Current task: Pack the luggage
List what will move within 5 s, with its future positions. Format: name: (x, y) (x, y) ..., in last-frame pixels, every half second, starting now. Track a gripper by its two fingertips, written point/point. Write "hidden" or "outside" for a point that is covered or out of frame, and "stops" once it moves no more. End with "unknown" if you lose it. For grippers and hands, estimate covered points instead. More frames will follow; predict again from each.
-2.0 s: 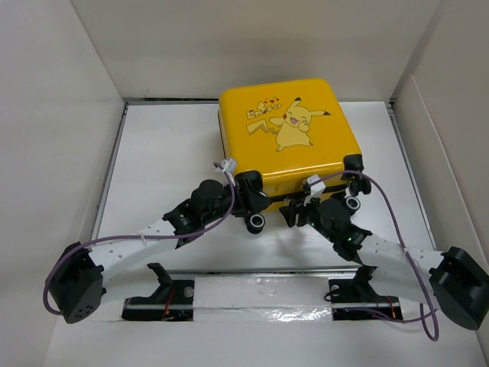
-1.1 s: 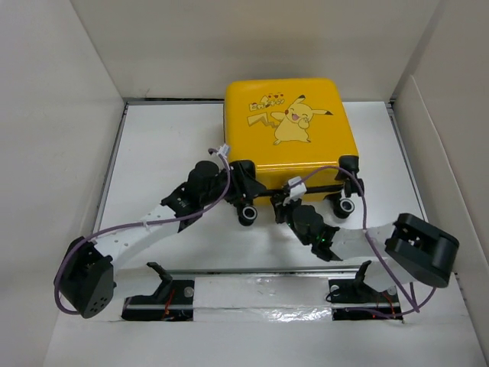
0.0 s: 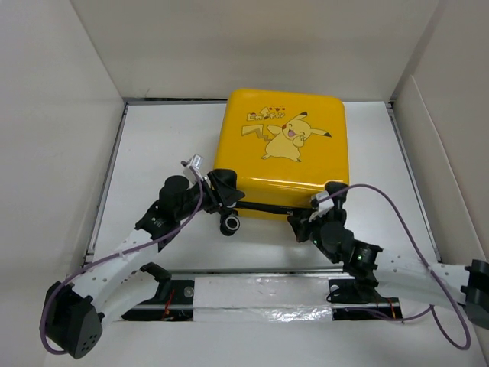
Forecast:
yellow Pikachu suitcase: (283, 157) (289, 156) (281, 161) (288, 158) (296, 153) stops
robot's left gripper: (235, 196)/(241, 193) (249, 202)/(257, 200) (237, 207)/(244, 205) (253, 204)/(259, 202) (257, 200)/(269, 197) (254, 197)/(266, 194) (243, 194)/(257, 191) (236, 204)/(237, 204) (243, 212)/(249, 212) (242, 203)/(249, 204) (243, 200)/(247, 201)
robot's right gripper: (290, 215)/(290, 215) (246, 217)/(246, 217) (224, 229)/(229, 223) (260, 218)/(264, 215) (248, 223)/(265, 204) (234, 213)/(251, 193) (235, 201)/(247, 189) (236, 200)/(247, 188) (237, 195)/(248, 183) (236, 195)/(246, 183) (234, 194)/(243, 184)

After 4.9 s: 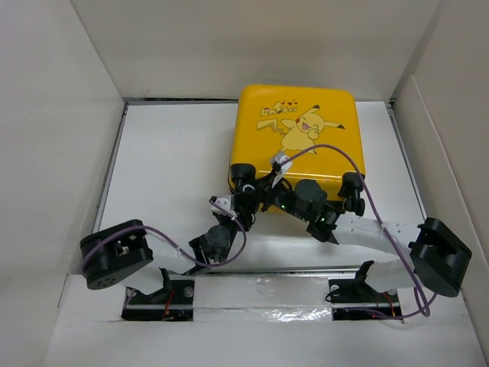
robot's left gripper: (241, 200)/(247, 201) (243, 199)/(243, 199) (241, 196)/(242, 197) (251, 206)/(255, 208) (253, 201)/(253, 201) (249, 201)/(252, 201) (255, 200)/(255, 200) (247, 201)/(247, 201) (205, 187)/(205, 187) (211, 180)/(211, 180) (224, 201)/(234, 205)
robot's right gripper: (234, 194)/(244, 184) (235, 194)/(245, 184) (239, 198)/(249, 188) (235, 197)/(245, 187) (236, 193)/(246, 184) (236, 193)/(246, 183) (236, 193)/(246, 184) (238, 194)/(248, 185) (253, 206)/(263, 196) (252, 212)/(262, 199) (257, 209)/(266, 197)

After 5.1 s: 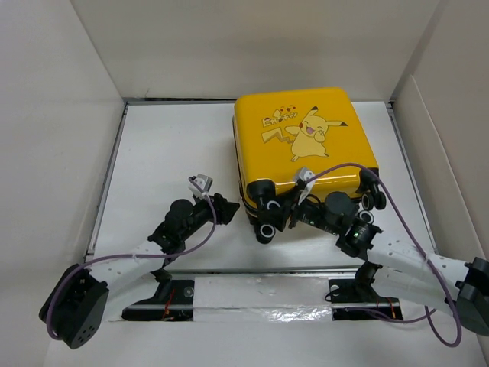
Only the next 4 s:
yellow Pikachu suitcase: (303, 154) (313, 155) (313, 155) (313, 155) (313, 155) (313, 154) (311, 153) (298, 153) (281, 158)
robot's left gripper: (226, 199)/(236, 203) (239, 203)/(247, 209) (255, 200)/(262, 206) (258, 200)/(264, 206) (255, 206)/(260, 211) (263, 206)/(264, 208) (254, 194)/(254, 194) (188, 163)/(207, 156) (159, 171)/(174, 162)
robot's right gripper: (260, 209)/(269, 197) (288, 212)/(298, 200) (291, 212)/(300, 201) (291, 211)/(301, 200) (291, 212)/(301, 200) (291, 212)/(300, 200) (287, 210)/(297, 199) (234, 208)/(243, 195) (237, 190)/(256, 163)

